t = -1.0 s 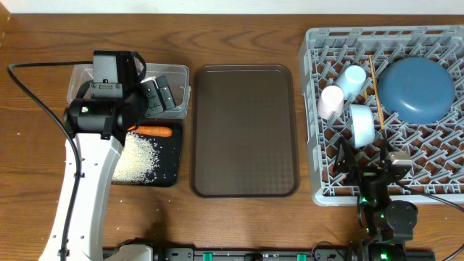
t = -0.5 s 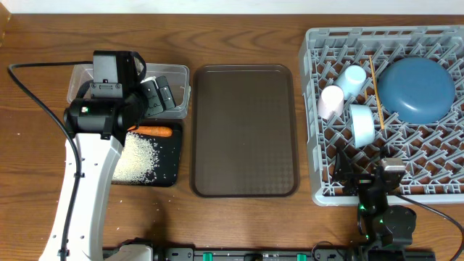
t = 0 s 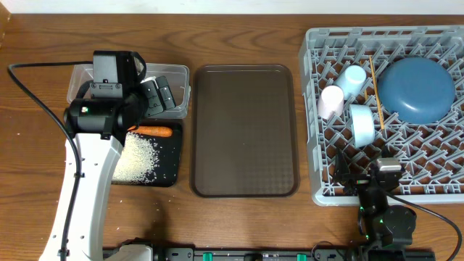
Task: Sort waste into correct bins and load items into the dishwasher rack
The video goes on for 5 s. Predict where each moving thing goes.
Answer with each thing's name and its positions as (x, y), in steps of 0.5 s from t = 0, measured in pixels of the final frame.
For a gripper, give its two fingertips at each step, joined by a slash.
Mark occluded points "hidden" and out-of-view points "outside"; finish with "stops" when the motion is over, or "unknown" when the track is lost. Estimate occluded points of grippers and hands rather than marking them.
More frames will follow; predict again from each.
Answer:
robot's left gripper: (129, 106)/(165, 92) (129, 106)/(165, 92) (129, 106)/(165, 92) (129, 106)/(165, 92) (129, 106)/(165, 92) (113, 115)/(153, 100) (109, 153)/(149, 139) (130, 146)/(163, 135) (137, 147)/(167, 138) (138, 153)/(169, 145) (132, 151)/(165, 146)

